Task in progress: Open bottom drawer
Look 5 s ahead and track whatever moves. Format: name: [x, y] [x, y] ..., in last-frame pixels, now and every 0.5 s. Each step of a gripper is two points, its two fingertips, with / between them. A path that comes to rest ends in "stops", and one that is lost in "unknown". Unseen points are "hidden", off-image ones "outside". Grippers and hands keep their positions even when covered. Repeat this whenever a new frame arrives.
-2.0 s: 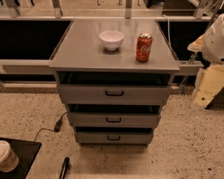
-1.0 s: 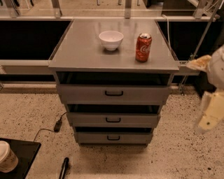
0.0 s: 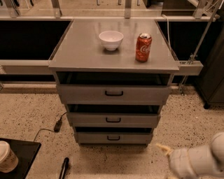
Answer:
robot gripper: [156, 145]/[159, 178] [141, 166]/[145, 178] outside outside outside [144, 170]/[145, 178] [146, 164]/[146, 178] [150, 158]/[147, 178] [153, 152]/[149, 178] [154, 147]/[147, 178] [147, 144]/[141, 174]

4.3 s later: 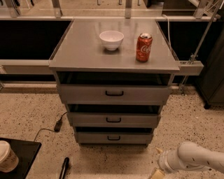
robot gripper: [156, 148]/[149, 178] [149, 145]/[143, 175] [142, 142]/[137, 171] [138, 139]/[133, 167] [139, 136]/[133, 162] [141, 132]/[132, 157] [139, 129]/[130, 154] [138, 129]/[128, 151] [137, 130]/[128, 147] [135, 131]/[130, 142] [134, 132]/[131, 140]

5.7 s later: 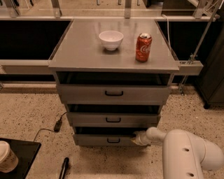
grey drawer with black handle: [113, 137] [113, 138] [114, 138] [114, 140] [113, 142] [113, 143] [113, 144] [113, 146] [114, 146] [114, 147] [114, 148]
robot gripper: [133, 133]/[131, 139] [133, 136]/[131, 142] [134, 136]/[132, 142] [134, 139]/[132, 145] [134, 142]/[132, 149] [134, 145]/[133, 151] [134, 147]/[133, 153] [134, 150]/[133, 156] [135, 151]/[134, 158] [136, 153]/[134, 159] [136, 155]/[134, 161]

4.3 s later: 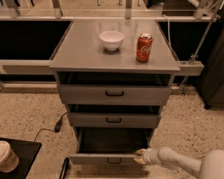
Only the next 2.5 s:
robot gripper: [135, 152]/[134, 159] [136, 154]/[134, 161] [136, 156]/[135, 163] stops

